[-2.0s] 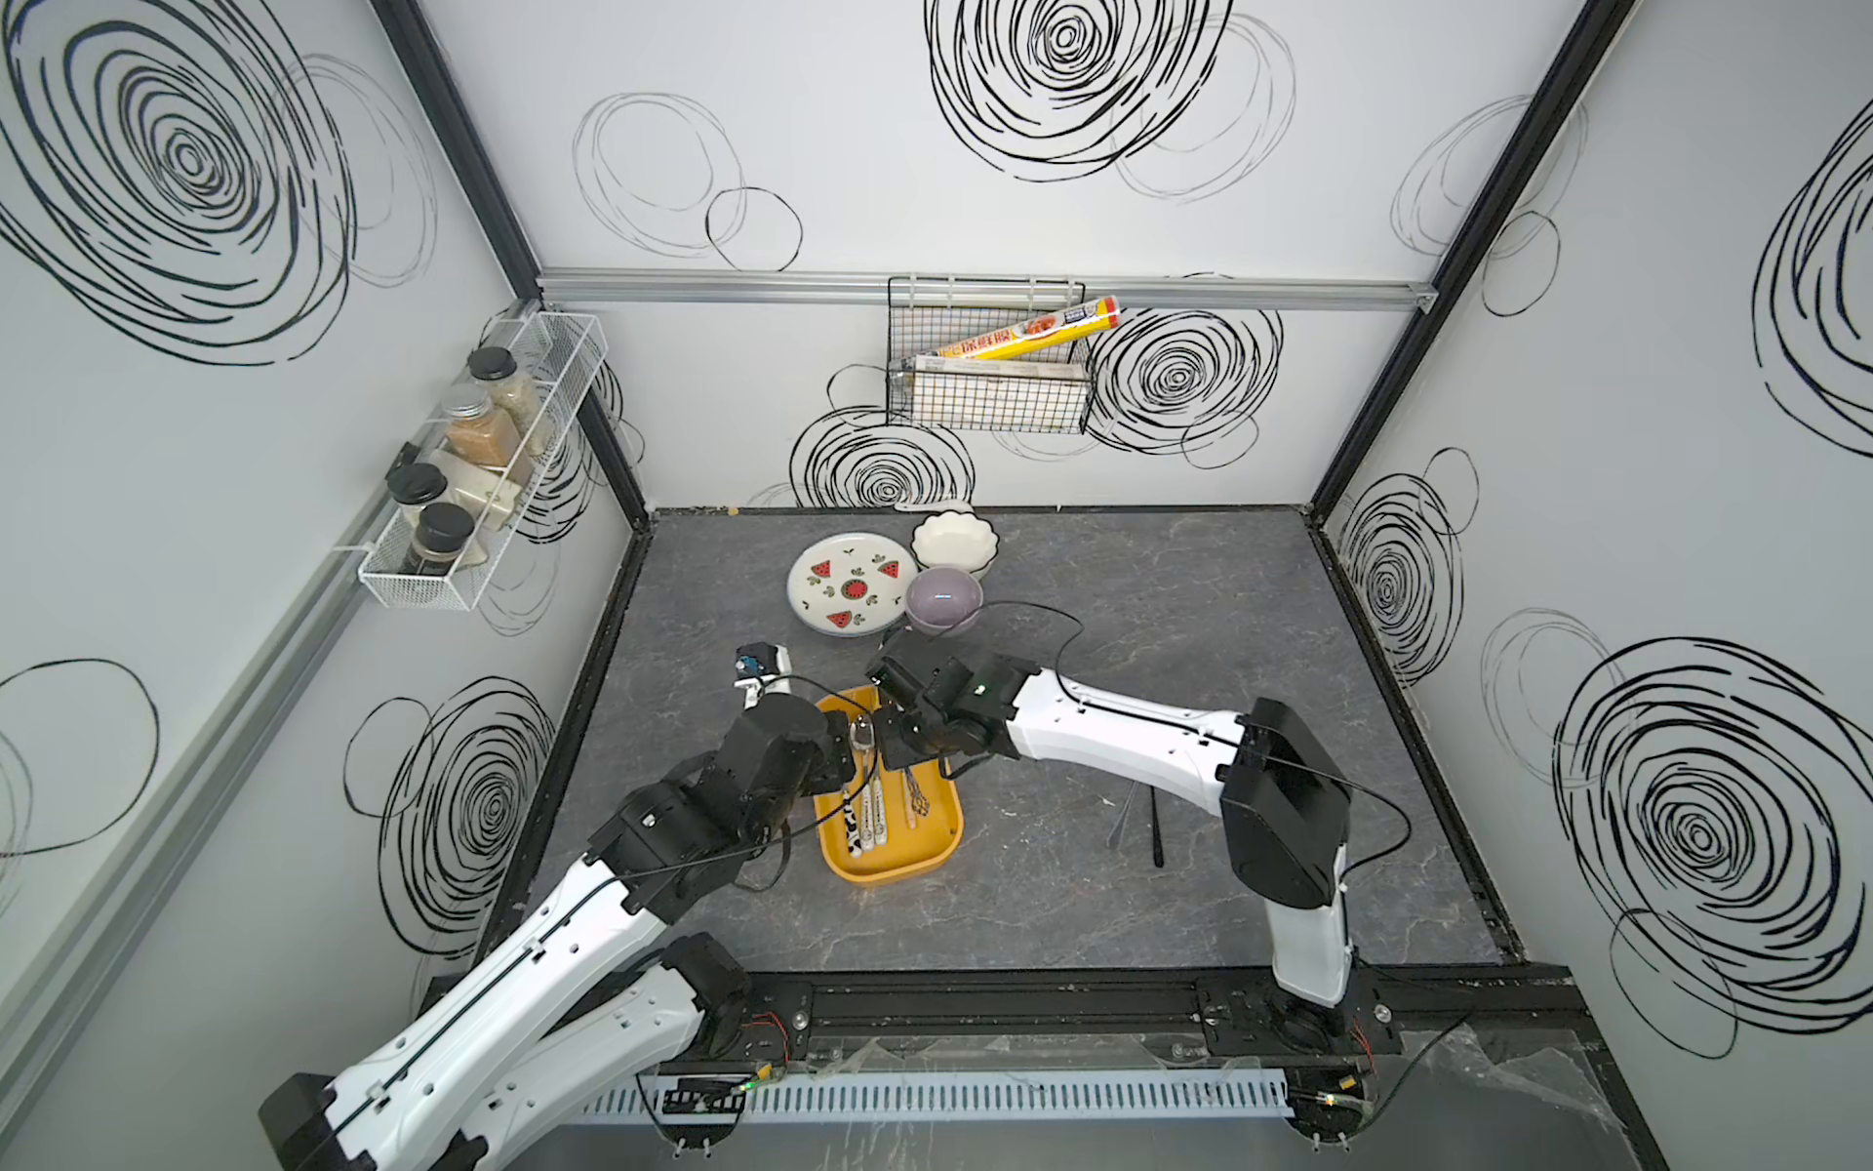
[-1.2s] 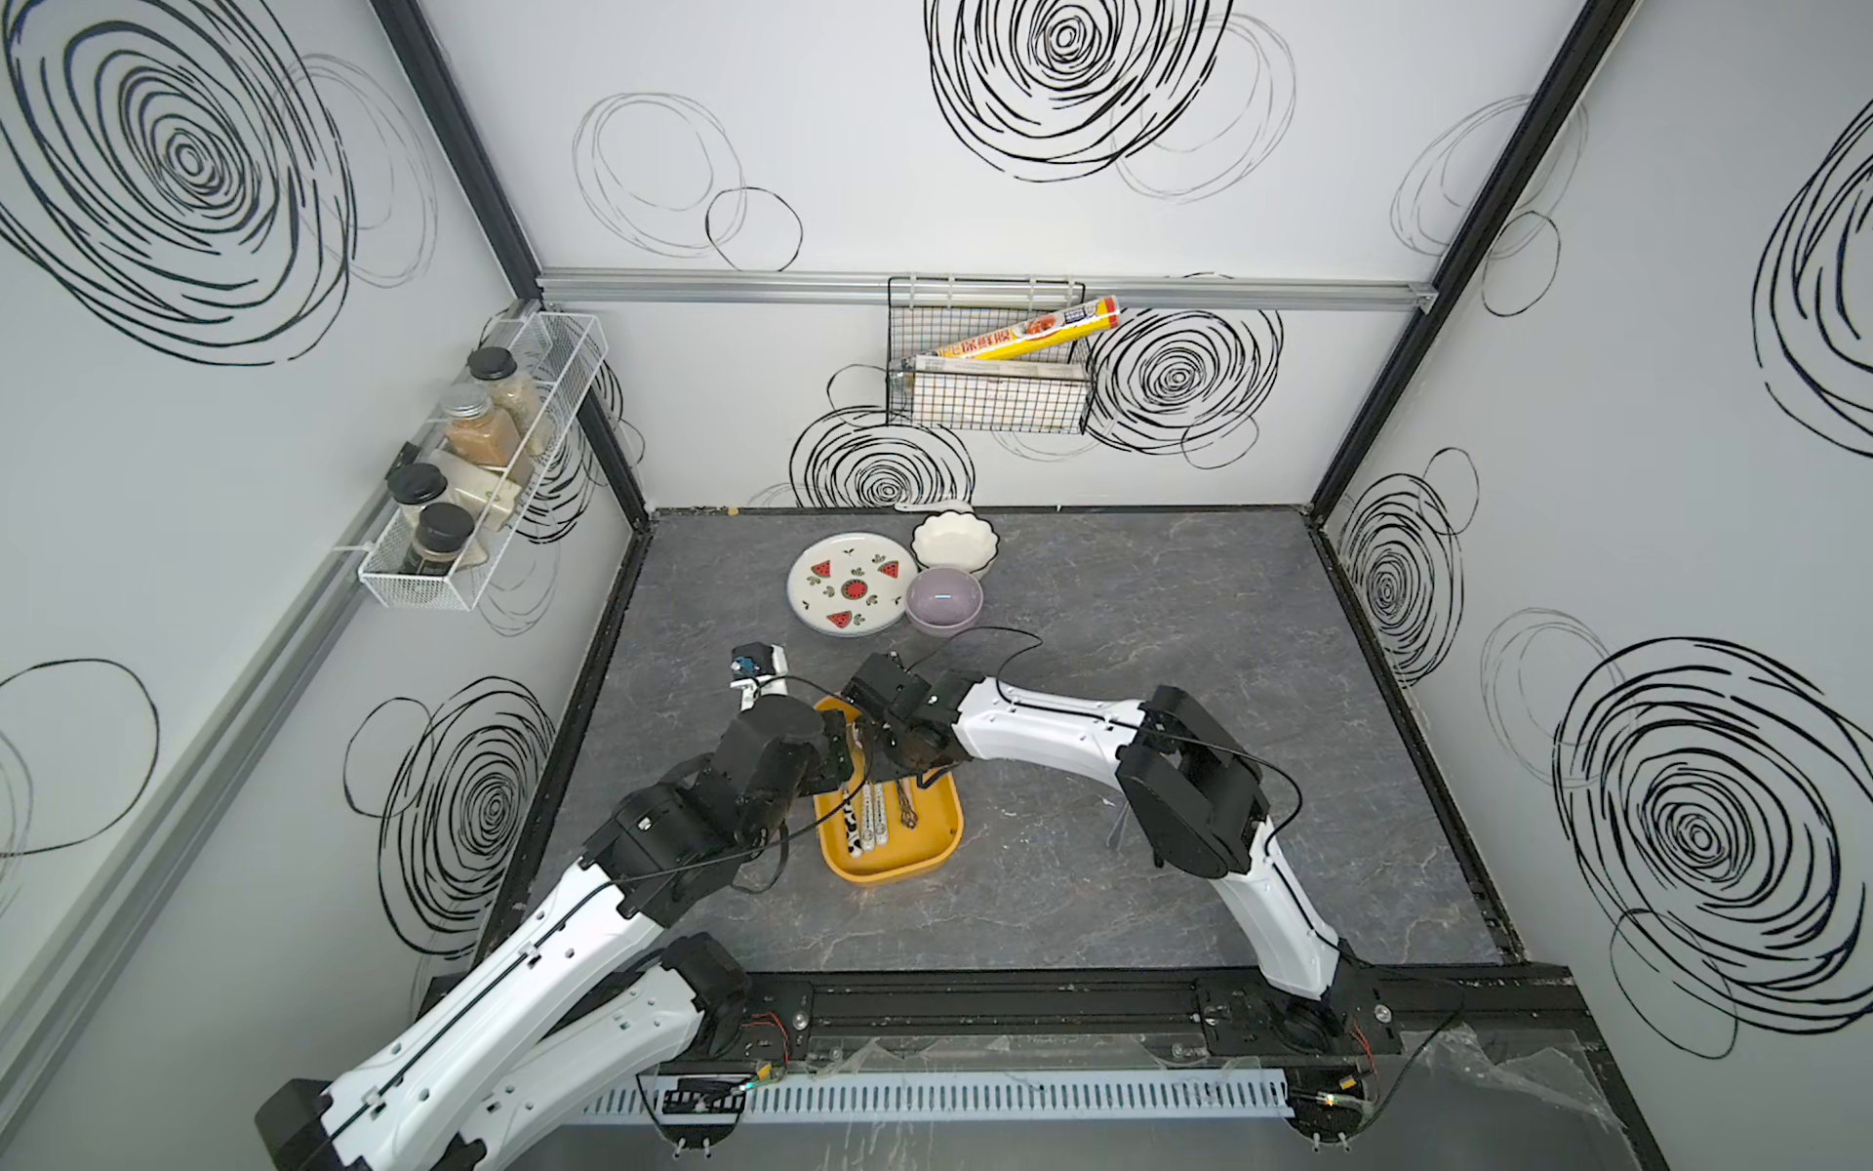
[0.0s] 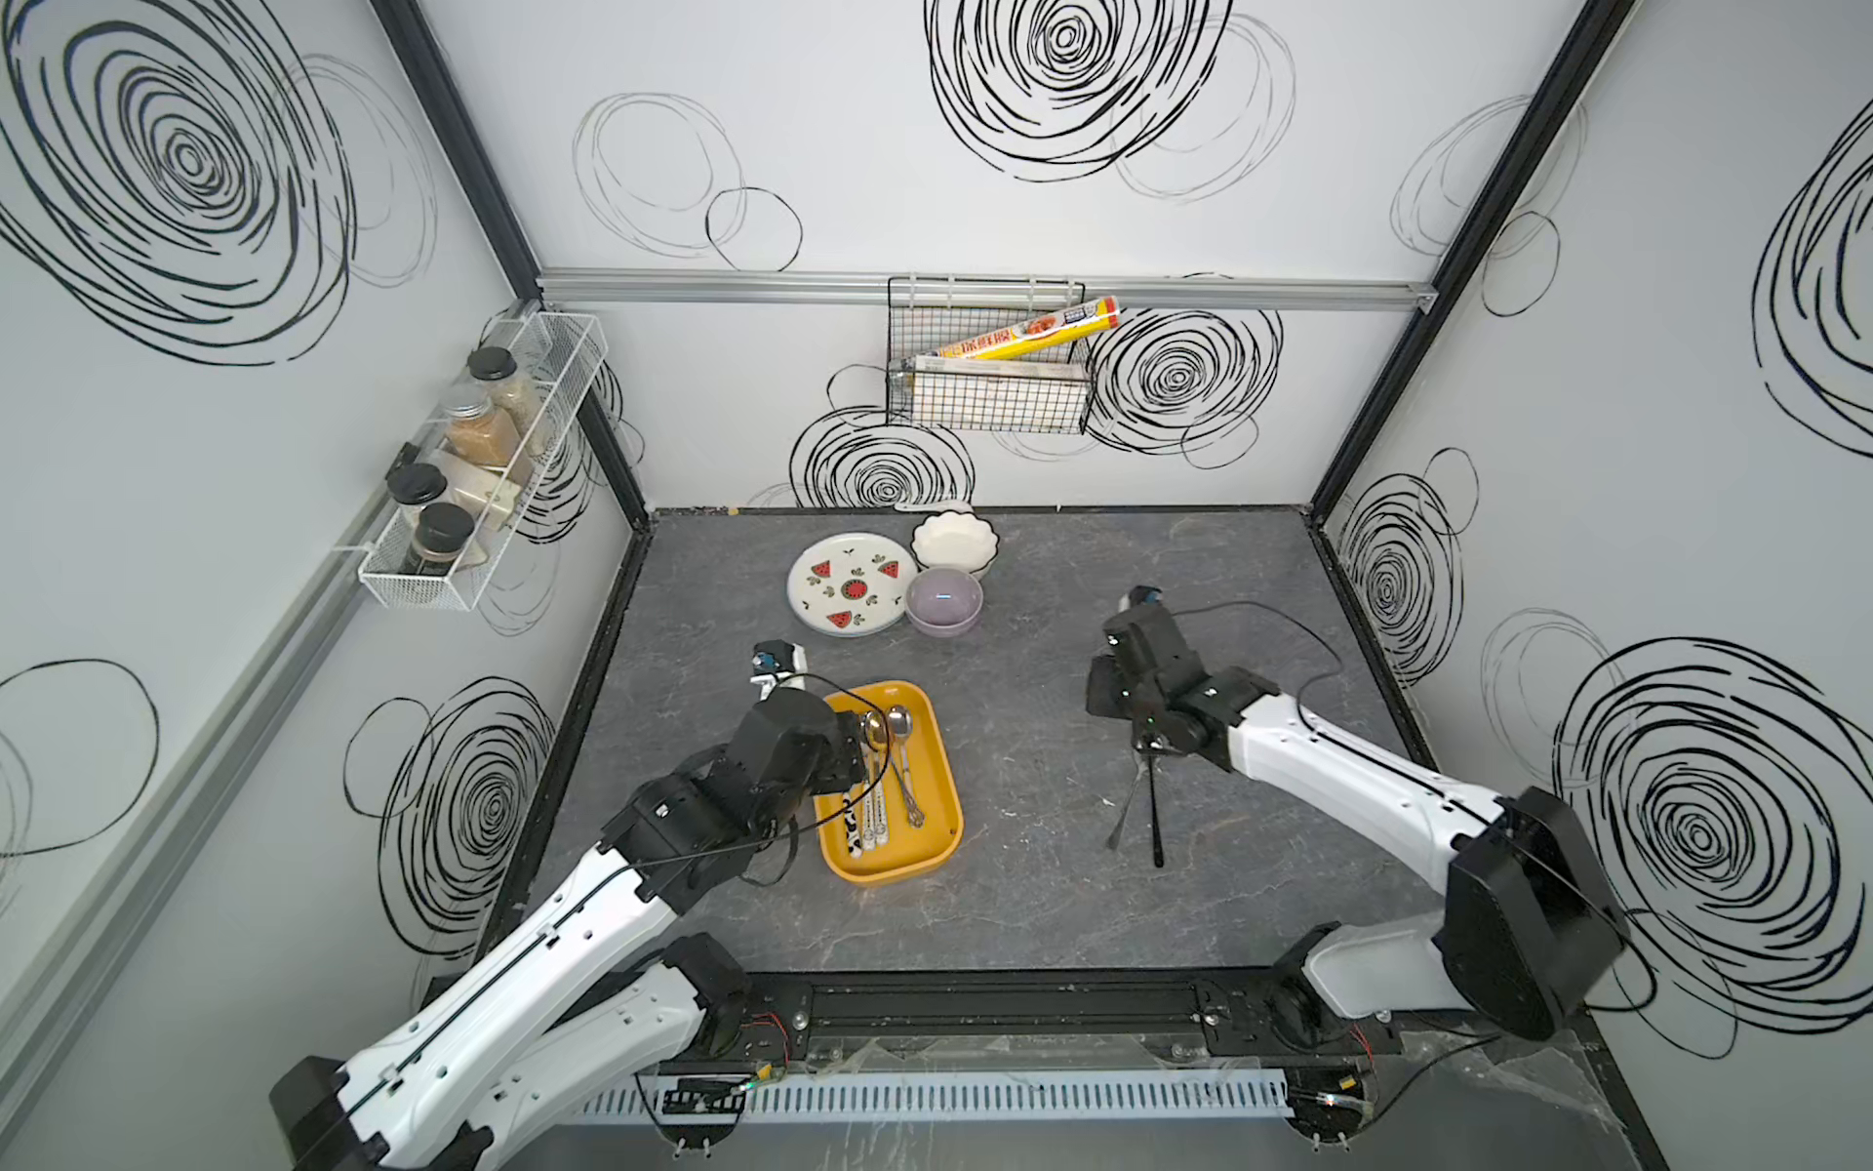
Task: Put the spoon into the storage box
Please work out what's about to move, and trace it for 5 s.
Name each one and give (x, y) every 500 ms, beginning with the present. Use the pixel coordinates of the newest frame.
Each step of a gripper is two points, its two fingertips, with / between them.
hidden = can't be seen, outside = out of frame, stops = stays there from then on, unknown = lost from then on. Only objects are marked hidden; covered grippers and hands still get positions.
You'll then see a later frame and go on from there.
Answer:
black spoon: (1153, 785) (1153, 785) (1153, 785) (1150, 785) (1128, 787) (1092, 788) (1065, 783) (1045, 779) (1045, 769) (1003, 752) (943, 747)
plain silver spoon: (1133, 790) (1133, 790) (1133, 790) (1131, 790) (1114, 793) (1083, 794) (1058, 790) (1039, 787) stops
robot's left gripper: (800, 729)/(859, 722) (979, 761)/(1034, 775) (1128, 755)/(1175, 770) (1138, 765)/(1177, 780) (1124, 766)/(1133, 770) (1097, 771)/(1101, 773) (1045, 757)/(1049, 758) (1041, 760)/(1057, 764) (1044, 755)/(1049, 756) (1036, 731)/(1041, 732) (929, 711)/(934, 711)
robot's right gripper: (1091, 678)/(1111, 681) (1232, 733)/(1256, 746) (1237, 734)/(1262, 749) (1235, 729)/(1260, 744) (1229, 729)/(1254, 743) (1221, 728)/(1245, 742) (1203, 724)/(1228, 738) (1200, 724)/(1224, 738) (1196, 726)/(1220, 740) (1187, 720)/(1210, 733) (1100, 658)/(1119, 658)

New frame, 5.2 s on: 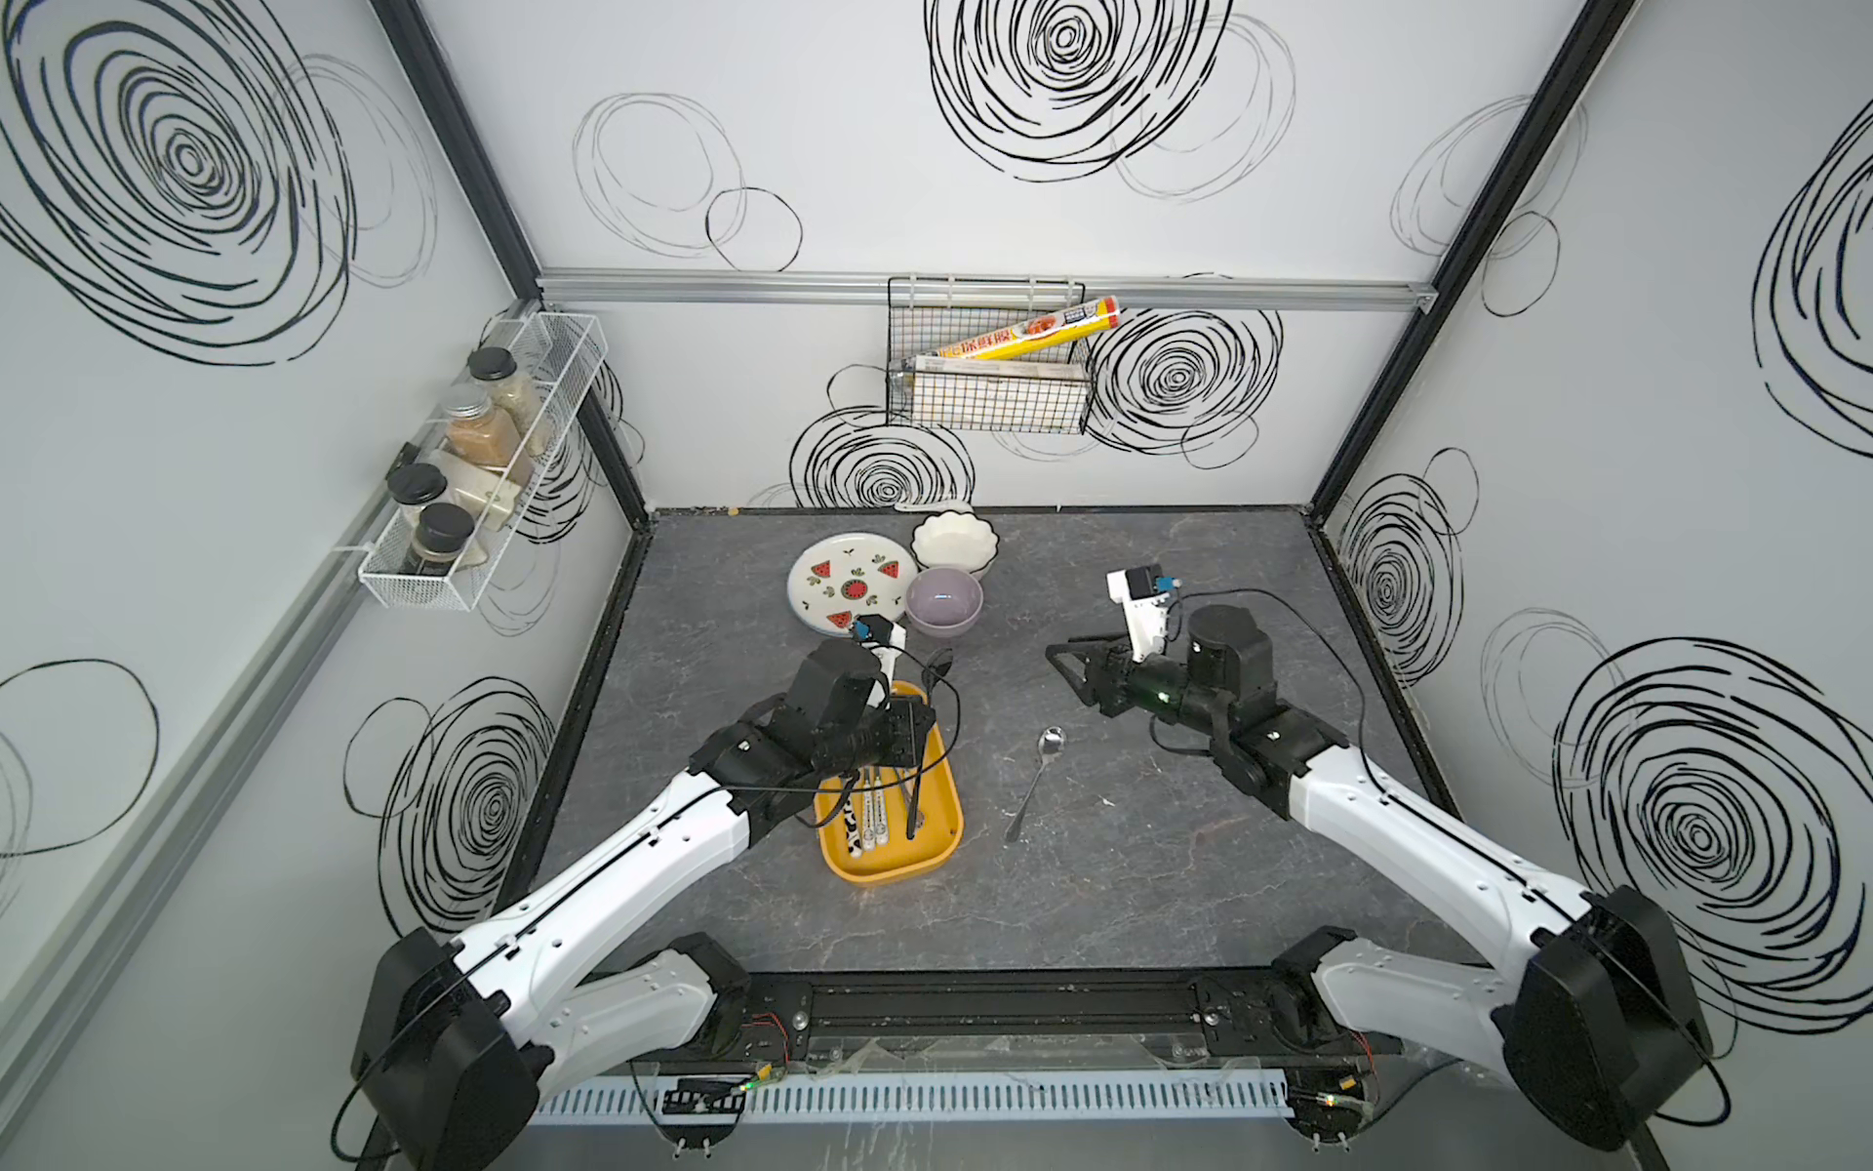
black spoon: (922, 749) (927, 741) (929, 739) (932, 737) (939, 731) (951, 713) (955, 705) (949, 703) (861, 703) (882, 744) (887, 765)
robot's left gripper: (928, 715)/(932, 715) (934, 716)/(939, 716) (936, 715)/(941, 715) (938, 714)/(943, 714) (915, 725)/(965, 729) (930, 733)/(973, 742) (942, 732)/(955, 735) (938, 735)/(943, 736) (875, 738)/(880, 737) (892, 779)/(896, 777) (897, 797)/(901, 796)
robot's right gripper: (1049, 648)/(1069, 642) (981, 652)/(1003, 657) (935, 667)/(956, 679) (929, 666)/(935, 671) (946, 655)/(949, 657) (961, 625)/(963, 628) (965, 631)/(967, 634) (959, 624)/(978, 641) (1033, 607)/(1058, 623) (1113, 691)/(1147, 699) (1117, 692)/(1152, 699)

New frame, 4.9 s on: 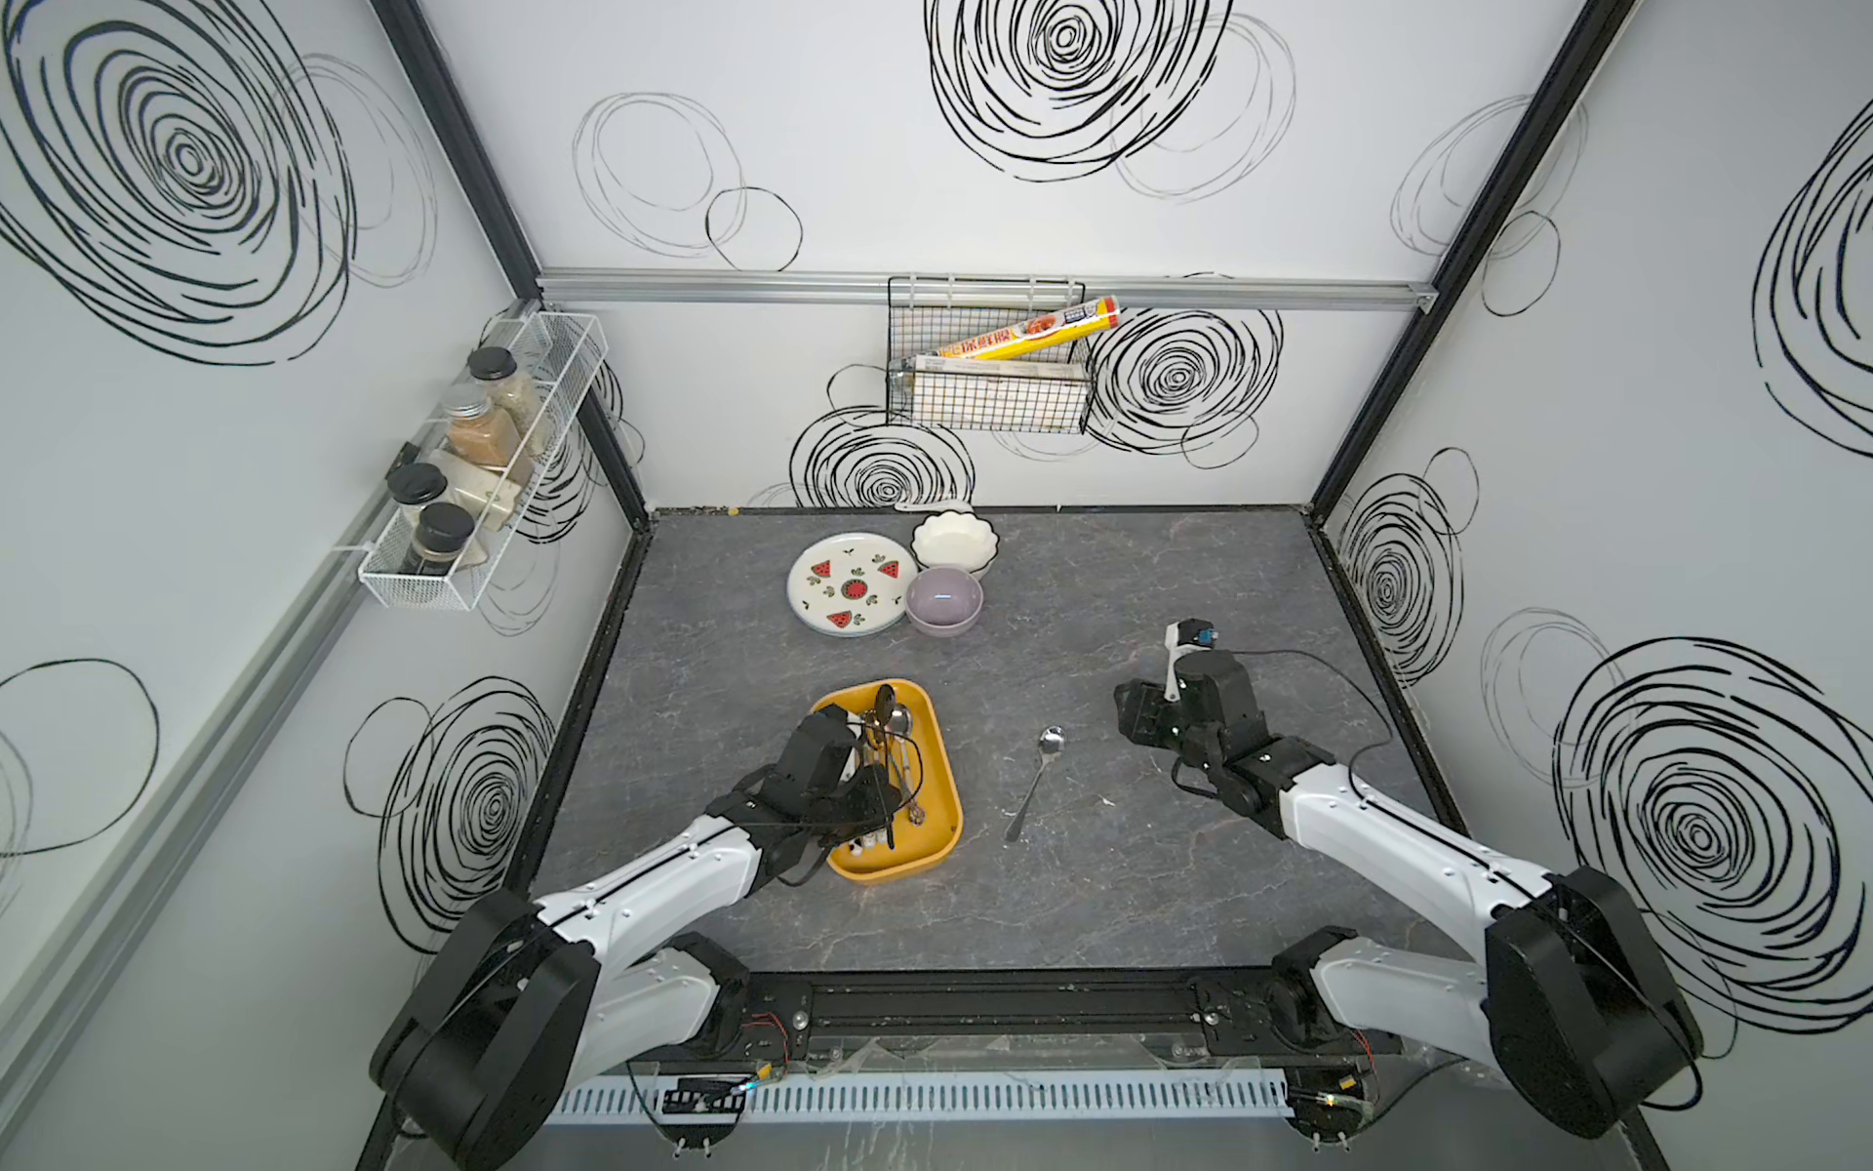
plain silver spoon: (1036, 782) (1036, 782) (1036, 782) (1036, 782) (1036, 782) (1037, 783) (1061, 792) (1072, 798) (1094, 793) stops
robot's left gripper: (896, 800)/(900, 798) (897, 802)/(901, 800) (894, 806)/(904, 801) (867, 751)/(902, 740) (816, 724)/(862, 714) stops
robot's right gripper: (1117, 691)/(1151, 698) (1117, 692)/(1151, 699) (1117, 692)/(1152, 699) (1088, 705)/(1122, 709) (1029, 751)/(1064, 753) (1029, 766)/(1058, 763) (1058, 775)/(1069, 774) (1065, 780)/(1066, 780) (1055, 755)/(1056, 755) (1070, 773)/(1101, 768) (1076, 784)/(1087, 782)

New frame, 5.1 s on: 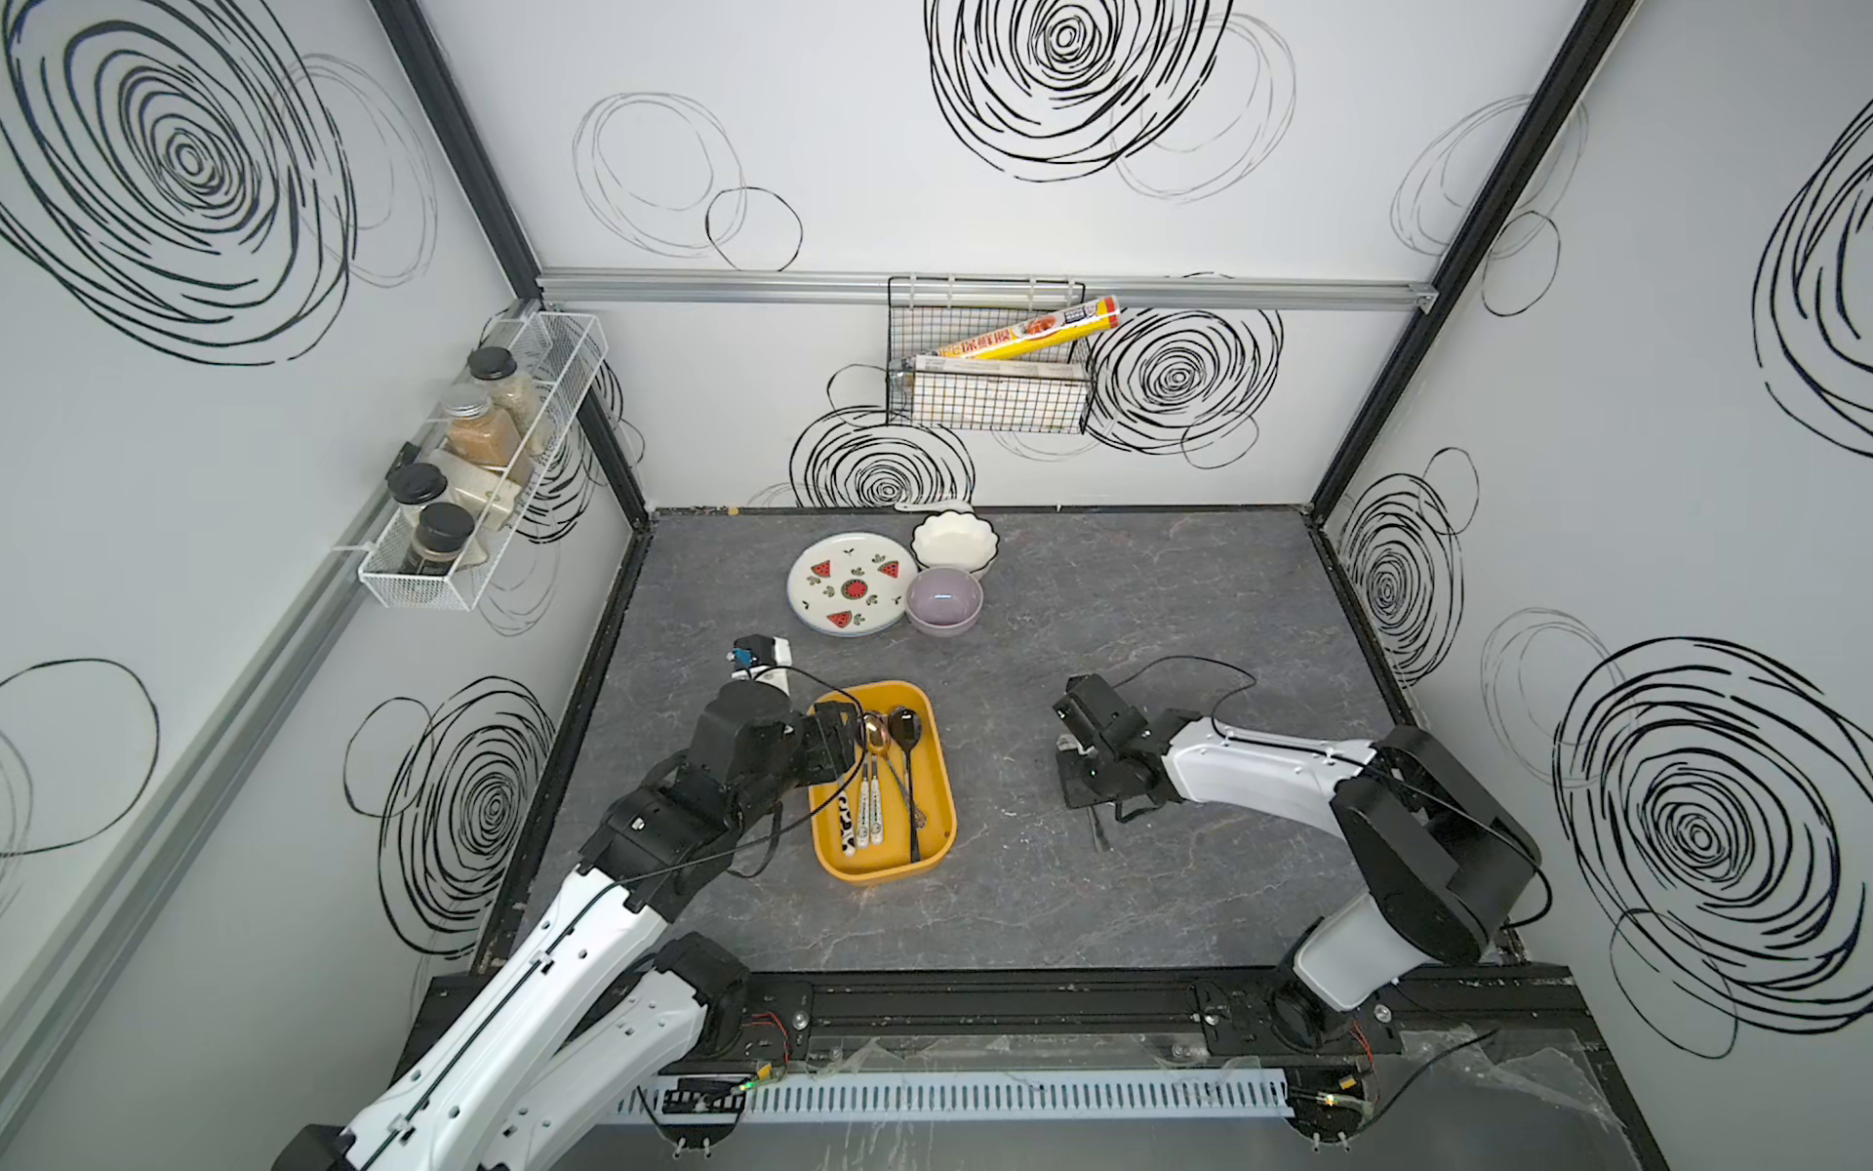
plain silver spoon: (1086, 785) (1059, 720) (1055, 727) (1049, 734) (1045, 733) (1032, 711) (1012, 693) (1011, 689) (1010, 686) (977, 686) (890, 731)
robot's left gripper: (806, 720)/(854, 711) (841, 719)/(891, 705) (947, 688)/(984, 671) (1005, 683)/(1035, 671) (1033, 686)/(1040, 683) (1014, 645)/(1018, 641) (982, 626)/(986, 622) (982, 632)/(987, 627) (963, 650)/(997, 614) (797, 626)/(850, 586) (748, 695)/(818, 676)
robot's right gripper: (1077, 781)/(1078, 781) (1054, 715)/(1055, 715) (1047, 722)/(1048, 722) (1038, 733)/(1039, 732) (1035, 738)/(1036, 737) (1034, 715)/(1066, 698) (1012, 728)/(1039, 711) (1019, 725)/(1029, 718) (1022, 718)/(1025, 716) (985, 724)/(987, 723) (892, 780)/(894, 780)

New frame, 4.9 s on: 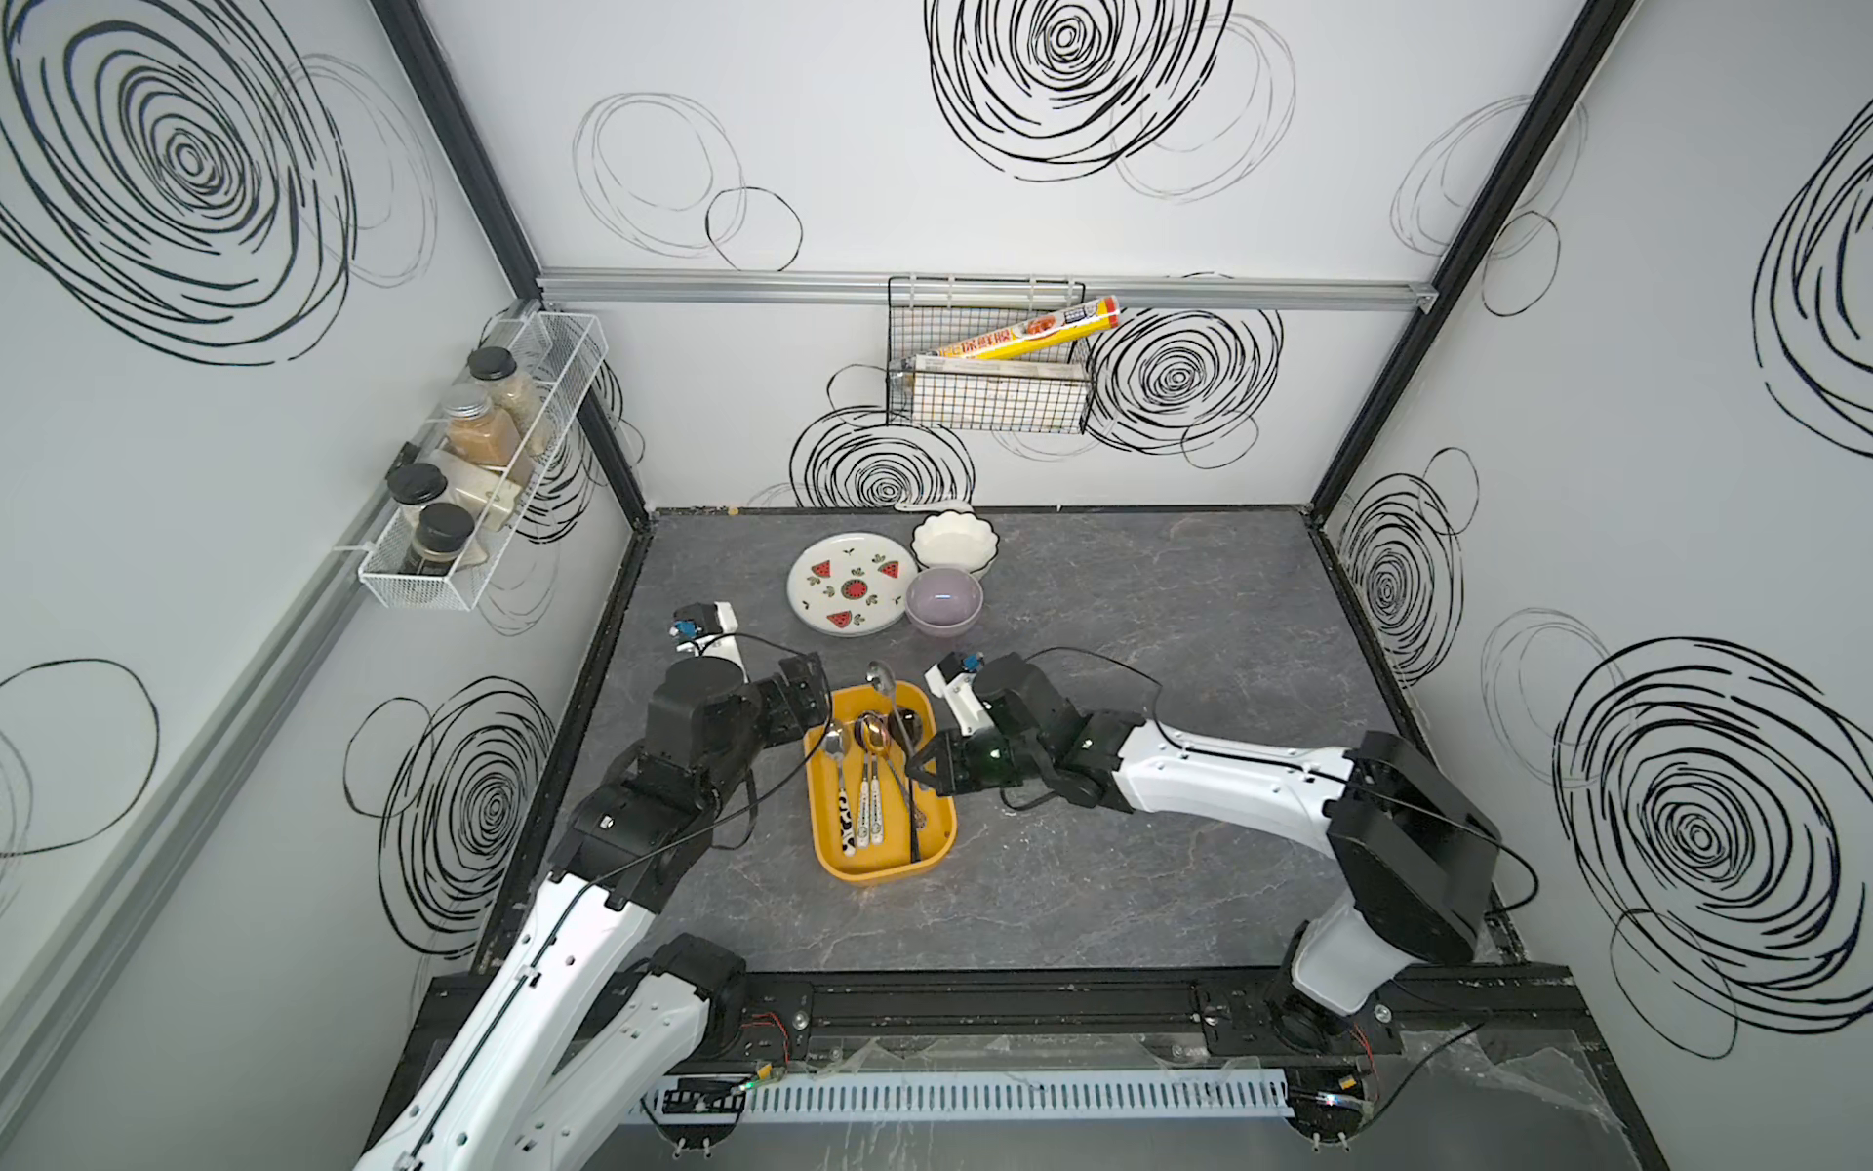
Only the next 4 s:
plain silver spoon: (893, 723) (881, 764) (878, 758) (882, 772) stops
robot's left gripper: (748, 679)/(817, 659) (739, 697)/(810, 678) (736, 698)/(806, 679) (736, 699)/(807, 679) (732, 701)/(802, 675) (723, 725)/(795, 697) (676, 715)/(752, 691) (698, 672)/(772, 655) (706, 665)/(779, 652)
robot's right gripper: (906, 771)/(907, 771) (885, 804)/(886, 804) (878, 798)/(882, 799) (871, 792)/(889, 794) (921, 727)/(951, 719) (1154, 700)/(1220, 703) (1263, 702)/(1335, 727) (1240, 656)/(1305, 670) (1227, 658)/(1304, 671)

